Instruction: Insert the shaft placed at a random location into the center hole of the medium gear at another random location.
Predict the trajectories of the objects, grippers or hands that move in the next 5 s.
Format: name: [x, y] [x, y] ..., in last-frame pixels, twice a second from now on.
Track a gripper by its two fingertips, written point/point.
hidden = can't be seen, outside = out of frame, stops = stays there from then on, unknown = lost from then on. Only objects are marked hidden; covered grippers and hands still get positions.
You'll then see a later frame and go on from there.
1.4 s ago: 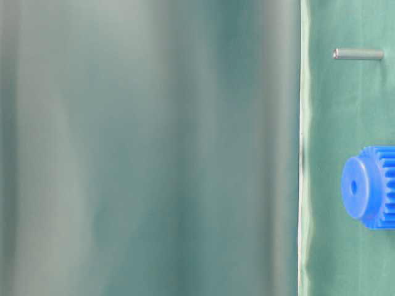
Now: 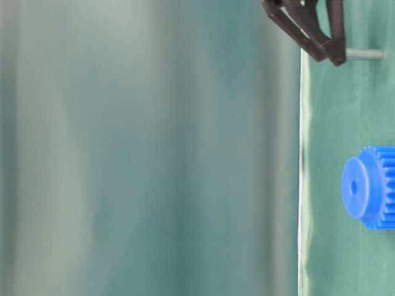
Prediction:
metal shaft: [359, 54] [336, 55] [314, 56] [292, 57] [293, 93] [293, 128] [298, 164] [302, 191] [307, 190] [329, 188] [348, 187]
black robot gripper: [339, 63]/[321, 59] [318, 63]/[305, 60] [297, 63]/[289, 60] [276, 64]/[273, 61] [276, 101]/[274, 97] [277, 137]/[275, 133] [281, 173]/[279, 168] [285, 200]/[282, 195] [290, 200]/[287, 195] [312, 198]/[308, 194] [331, 197]/[327, 193]

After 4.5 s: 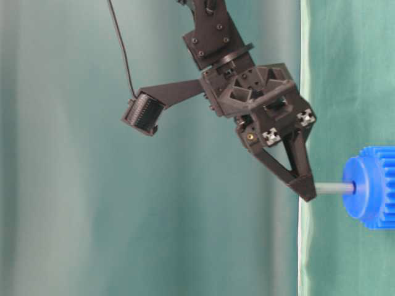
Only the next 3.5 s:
metal shaft: [328, 188] [347, 187] [364, 187] hidden hidden [370, 187] stops
black robot gripper: [310, 199]/[307, 194] [330, 197]/[326, 193] [347, 196]/[343, 192] [350, 196]/[346, 192] [343, 197]/[337, 192] [305, 202]/[291, 192] [278, 195]/[262, 181] [263, 142]/[250, 134]

